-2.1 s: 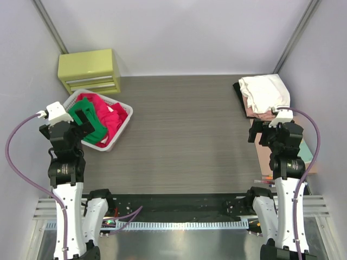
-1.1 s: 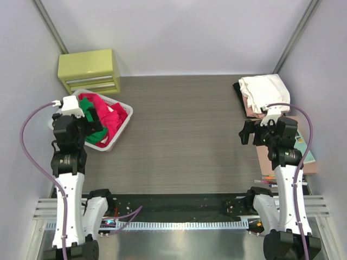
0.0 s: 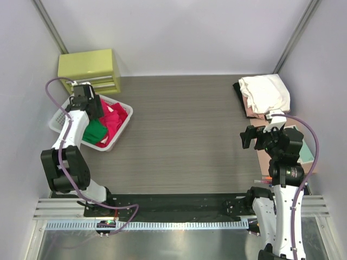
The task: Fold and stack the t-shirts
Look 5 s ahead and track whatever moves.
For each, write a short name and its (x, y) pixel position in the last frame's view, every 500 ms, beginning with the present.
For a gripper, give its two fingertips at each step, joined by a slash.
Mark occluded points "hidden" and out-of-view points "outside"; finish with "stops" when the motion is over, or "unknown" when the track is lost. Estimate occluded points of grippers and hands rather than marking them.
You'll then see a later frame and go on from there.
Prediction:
green t-shirt: (88, 121) (90, 121) (93, 121) (96, 121) (113, 125) (129, 125) (135, 129) (140, 143) (143, 150) stops
robot's left gripper: (85, 118)/(99, 115) (93, 119)/(93, 119) (92, 121)/(92, 121) (82, 117)/(83, 117) (114, 120)/(115, 120) (120, 119)/(120, 119) (125, 121)/(125, 121) (118, 115)/(134, 123) (109, 121)/(128, 124) (99, 121)/(119, 123) (89, 118)/(107, 116)
robot's right gripper: (241, 133)/(262, 130) (241, 133)/(262, 130) (241, 133)/(261, 130) (240, 133)/(260, 130) (240, 133)/(260, 130) (240, 134)/(260, 130) (240, 134)/(260, 130) (240, 134)/(260, 130) (228, 138)/(245, 133) stops

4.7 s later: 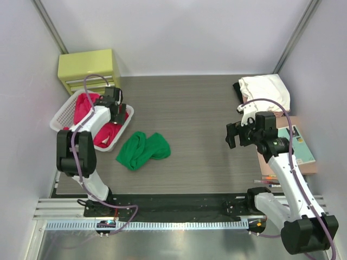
red t-shirt: (100, 118) (98, 116) (96, 114) stops
robot's left gripper: (99, 120)/(117, 123) (83, 117)/(101, 114) (89, 118)/(106, 115) (71, 102)/(94, 100) (74, 125)/(95, 121) (75, 126)/(97, 121) (76, 127)/(97, 123) (77, 128)/(98, 123) (78, 129)/(99, 125) stops
robot's right gripper: (226, 139)/(244, 132) (226, 139)/(243, 132) (226, 140)/(243, 133) (218, 142)/(233, 135) (182, 147)/(191, 137) (159, 143)/(167, 132) (158, 154)/(164, 146) (158, 154)/(164, 145) (155, 148)/(160, 140) (156, 144)/(158, 141) (163, 145)/(163, 145)

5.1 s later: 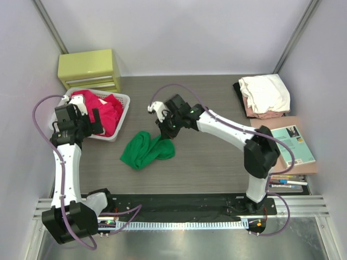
green t-shirt: (146, 150) (179, 117) (196, 128) (210, 124) (224, 120) (221, 122) (203, 126) (181, 135) (192, 154) (203, 148) (223, 137)
robot's left gripper: (80, 130)/(101, 126) (85, 130)/(105, 127) (87, 129)/(107, 126) (88, 129)/(108, 127) (92, 130)/(110, 128) (94, 131)/(112, 129) (94, 132)/(112, 130) (105, 130)/(123, 130) (117, 129)/(133, 132) stops
robot's right gripper: (163, 136)/(163, 136) (205, 82)/(205, 82) (216, 82)/(216, 82) (235, 61)/(236, 61) (278, 59)/(278, 59) (241, 74)/(241, 74) (183, 88)/(183, 88) (214, 96)/(214, 96) (226, 95)/(226, 95) (254, 86)/(254, 86) (273, 91)/(274, 91)

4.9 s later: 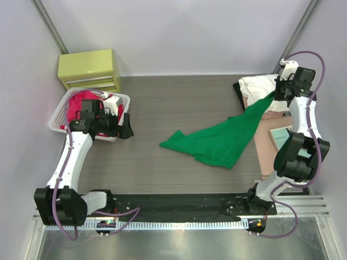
green t-shirt: (223, 138) (223, 137) (223, 137) (223, 137) (223, 137) (223, 137) (198, 132) (181, 134) (179, 135) stops
robot's left gripper: (117, 130)/(133, 133) (118, 132)/(134, 136) (154, 141)/(164, 142) (159, 146)/(168, 146) (167, 141)/(169, 141) (166, 140)/(166, 140) (155, 110)/(155, 110) (136, 117)/(138, 117) (136, 122)/(146, 125) (130, 126)/(140, 127) (133, 126)/(143, 129)
robot's right gripper: (274, 93)/(274, 93) (267, 89)/(285, 87) (270, 98)/(291, 94) (267, 103)/(288, 99) (266, 108)/(286, 104) (265, 109)/(285, 105) (263, 112)/(281, 109) (261, 113)/(280, 109) (258, 118)/(276, 114) (255, 123)/(273, 119) (243, 125)/(258, 122)

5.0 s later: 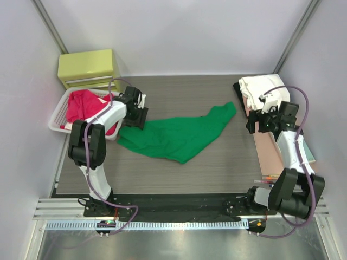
green t-shirt: (177, 135) (177, 135) (177, 135) (177, 135) (177, 135) (177, 135) (177, 135) (177, 135) (177, 135) (185, 128) (216, 120)
robot's left gripper: (132, 126)/(142, 128) (131, 118)/(142, 121) (131, 118)/(141, 121) (131, 122)/(141, 125) (133, 124)/(143, 128) (136, 126)/(146, 129) (137, 126)/(147, 129) (136, 126)/(146, 129) (136, 126)/(146, 129) (137, 128)/(146, 132) (137, 130)/(146, 133)
robot's right gripper: (246, 125)/(261, 122) (227, 112)/(238, 109) (229, 111)/(230, 111) (232, 104)/(232, 104) (239, 76)/(246, 73) (225, 100)/(235, 100) (228, 104)/(239, 105) (228, 111)/(239, 112) (226, 112)/(229, 113) (232, 96)/(232, 96) (248, 72)/(248, 72)

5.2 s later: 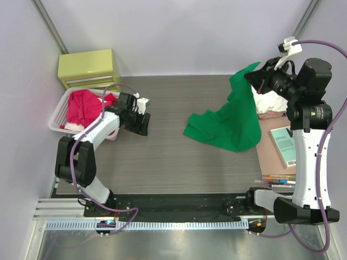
green t-shirt: (230, 118) (228, 122) (228, 124) (228, 125) (228, 126) (227, 127) (227, 128) (226, 128) (212, 137) (198, 146) (194, 145)
robot's left gripper: (138, 131)/(147, 134) (159, 128)/(166, 129) (172, 121)/(179, 122) (190, 126)/(194, 124) (190, 126)/(194, 125) (185, 122)/(190, 122) (191, 122)/(194, 122) (189, 123)/(189, 123) (148, 93)/(148, 93) (126, 122)/(126, 123) (113, 133)/(113, 133)
robot's right gripper: (246, 74)/(246, 74) (245, 82)/(245, 82) (246, 87)/(246, 87) (244, 90)/(244, 90) (244, 90)/(244, 90) (243, 92)/(243, 92) (243, 94)/(243, 94) (243, 96)/(243, 95) (251, 101)/(251, 101) (271, 111)/(271, 111) (279, 118)/(280, 118)

